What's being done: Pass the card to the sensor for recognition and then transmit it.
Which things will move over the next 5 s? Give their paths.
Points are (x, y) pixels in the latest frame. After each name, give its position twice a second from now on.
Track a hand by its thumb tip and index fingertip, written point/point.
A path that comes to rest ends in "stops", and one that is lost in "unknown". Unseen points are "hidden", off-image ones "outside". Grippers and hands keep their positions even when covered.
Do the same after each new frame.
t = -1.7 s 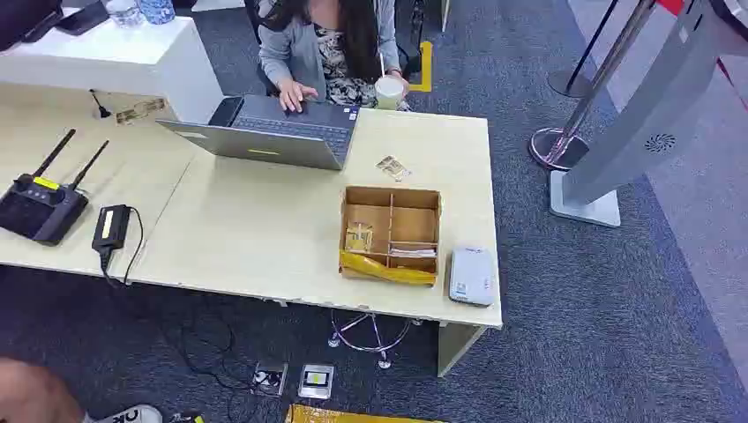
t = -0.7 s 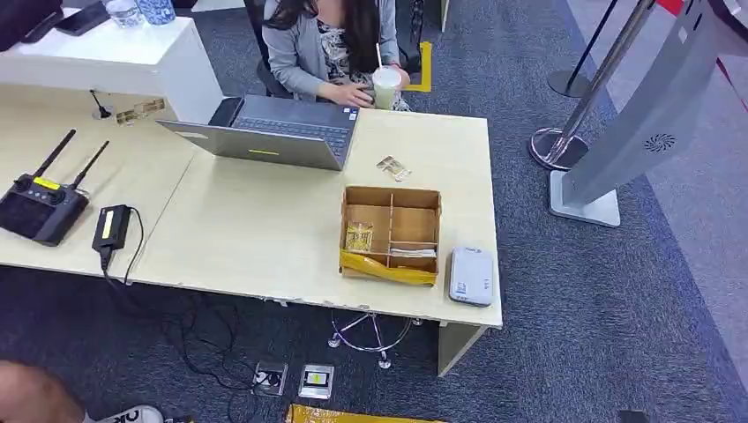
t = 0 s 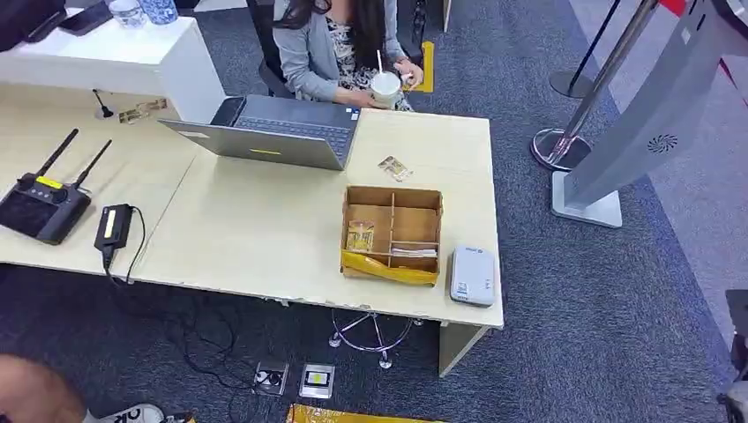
gold patterned card: (396, 167) (396, 167) (396, 167) (396, 167) (396, 167) (396, 167) (396, 167) (396, 167) (396, 167) (450, 162) (482, 185)
drink cup with straw: (385, 90) (387, 91) (389, 91) (389, 90) (389, 90) (388, 90) (397, 82) (408, 72) (418, 62) (435, 64) (444, 67)
robot hand: outside outside (581, 175)/(608, 115) (542, 176)/(565, 114) (527, 188)/(545, 130) (522, 190)/(543, 131) (513, 195)/(534, 133) (503, 200)/(524, 135) (493, 206)/(514, 138) (492, 207)/(512, 139) (495, 208)/(509, 141)
human hand on the left: (372, 92)/(386, 106) (374, 94)/(386, 106) (375, 95)/(387, 106) (375, 94)/(389, 106) (375, 93)/(389, 105) (375, 93)/(388, 105) (382, 105)/(390, 119) (391, 121)/(393, 136) (400, 136)/(395, 153) (443, 156)/(439, 164) (469, 177)/(467, 186)
human hand on the right: (396, 67)/(408, 82) (392, 62)/(399, 73) (389, 58)/(391, 65) (388, 59)/(389, 66) (388, 60)/(390, 66) (388, 59)/(390, 67) (393, 56)/(403, 66) (399, 54)/(419, 65) (406, 51)/(435, 63) (419, 51)/(446, 65) (430, 55)/(454, 69)

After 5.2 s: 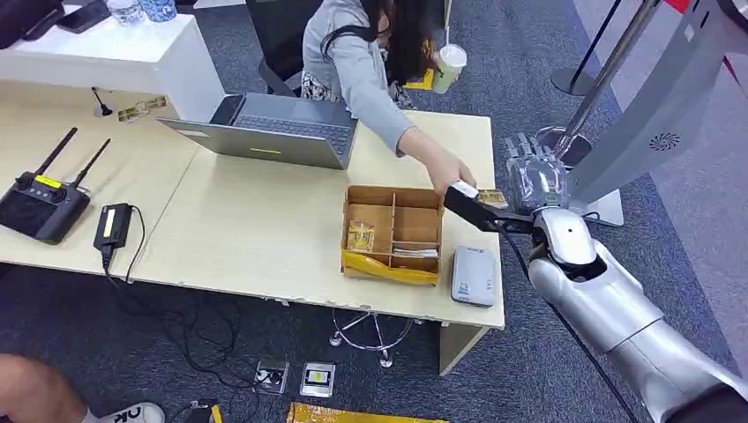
gold patterned card: (491, 197) (497, 175) (501, 173) (502, 200) (503, 227) (497, 242) (485, 251) (473, 259) (477, 259) (488, 248) (524, 202)
drink cup with straw: (448, 68) (446, 69) (444, 64) (404, 46) (363, 28) (352, 34) (361, 56) (369, 78) (358, 72) (295, 29) (264, 10)
robot hand: (497, 208)/(507, 141) (507, 180)/(507, 167) (512, 176)/(510, 166) (513, 203)/(510, 193) (514, 229)/(511, 219) (507, 247)/(504, 237) (495, 258)/(493, 249) (483, 270)/(482, 261) (484, 268)/(482, 260) (496, 255)/(495, 246) (531, 207)/(531, 197)
human hand on the left: (477, 188)/(475, 199) (479, 176)/(482, 173) (464, 134)/(464, 160) (404, 116)/(403, 134) (343, 97)/(342, 108) (331, 89)/(332, 97) (350, 89)/(355, 96) (369, 88)/(378, 96) (355, 82)/(363, 91) (287, 28)/(297, 43) (252, 6)/(261, 21)
human hand on the right: (434, 56)/(457, 70) (430, 57)/(457, 70) (427, 53)/(455, 65) (398, 33)/(412, 44) (369, 13)/(370, 23) (360, 20)/(360, 30) (363, 46)/(371, 56) (367, 72)/(382, 83) (370, 77)/(386, 88) (382, 88)/(395, 101) (386, 90)/(397, 102)

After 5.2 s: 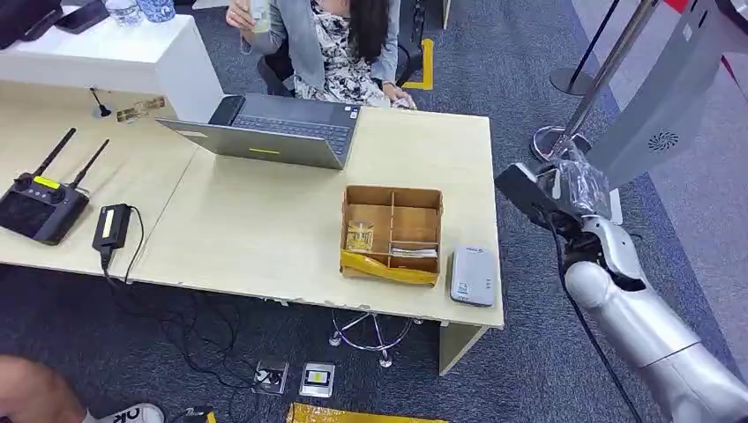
gold patterned card: (545, 174) (478, 141) (451, 147) (445, 150) (428, 141) (415, 137) stops
drink cup with straw: (259, 8) (379, 54) (417, 58) (430, 52) (425, 52) (397, 55) (363, 56) hidden hidden hidden hidden
robot hand: (552, 179)/(552, 168) (484, 146)/(480, 137) (458, 153)/(454, 142) (446, 160)/(444, 139) (432, 169)/(447, 121) (452, 191)/(475, 124) (483, 220)/(503, 145) (463, 246)/(475, 171) (442, 272)/(446, 196) (429, 288)/(434, 216) (419, 295)/(427, 224)
human hand on the left: (248, 5)/(255, 20) (375, 62)/(386, 70) (414, 130)/(408, 152) (432, 150)/(426, 162) (422, 138)/(418, 149) (375, 93)/(373, 107) (314, 39)/(312, 51) (267, 21)/(259, 29) (220, 4)/(206, 7) (215, 1)/(205, 4) (240, 6)/(240, 14)
human hand on the right: (386, 88)/(396, 99) (379, 49)/(390, 61) (402, 46)/(427, 58) (412, 42)/(441, 53) (409, 40)/(436, 52) (388, 44)/(407, 57) (365, 49)/(370, 62) outside outside outside outside

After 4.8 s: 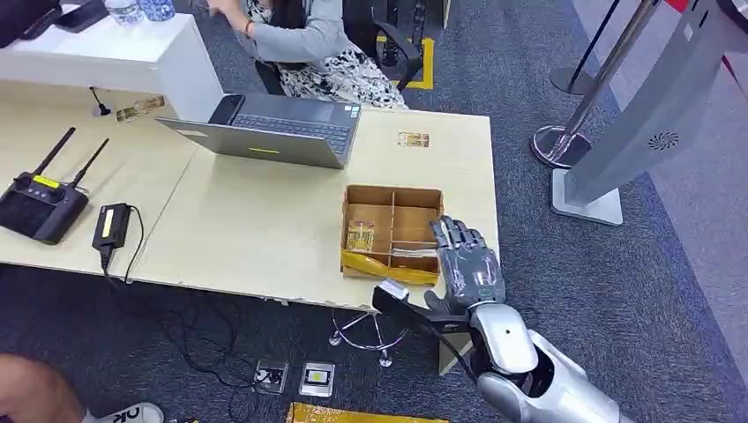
drink cup with straw: hidden (283, 23) (413, 54) hidden hidden hidden hidden hidden hidden hidden hidden
robot hand: (427, 293)/(434, 222) (408, 298)/(416, 227) (383, 298)/(390, 229) (372, 291)/(378, 227) (377, 283)/(381, 231) (375, 289)/(383, 224) (381, 287)/(385, 223) (388, 272)/(389, 243) (384, 272)/(389, 242) (382, 283)/(387, 224) (387, 282)/(395, 218)
human hand on the left: (217, 4)/(209, 9) (275, 9)/(286, 20) (429, 49)/(441, 57) (477, 111)/(489, 118) (469, 108)/(479, 112) (464, 102)/(472, 111) (429, 83)/(428, 95) (367, 92)/(365, 100) (358, 93)/(356, 101) (359, 95)/(356, 103) (354, 91)/(352, 101)
human hand on the right: outside (314, 49)/(318, 64) (423, 43)/(441, 57) (471, 107)/(486, 117) outside outside (428, 77)/(434, 90) (367, 83)/(372, 96) (363, 87)/(365, 100) (365, 90)/(365, 101) (358, 88)/(360, 100)

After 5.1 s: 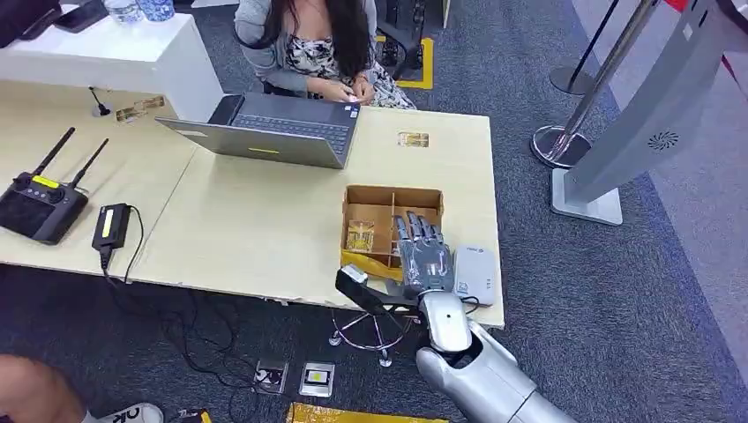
gold patterned card: (413, 252) (413, 252) (413, 252) (413, 252) (412, 252) (408, 252) (405, 244) (390, 204) (385, 178) (370, 173) (367, 154)
robot hand: (388, 282)/(397, 217) (387, 282)/(396, 217) (390, 276)/(395, 226) (391, 281)/(398, 222) (398, 268)/(403, 225) (405, 259)/(406, 247) (403, 251)/(404, 238) (393, 210)/(392, 198) (387, 183)/(386, 173) (379, 179)/(379, 165) (354, 192)/(375, 132)
human hand on the right: (356, 88)/(359, 99) (354, 88)/(356, 99) (354, 88)/(358, 99) (354, 88)/(358, 99) (354, 88)/(358, 99) (356, 87)/(358, 99) (360, 83)/(362, 96) (368, 80)/(377, 95) (363, 125)/(393, 152) (374, 162)/(386, 165) (369, 147)/(381, 152)

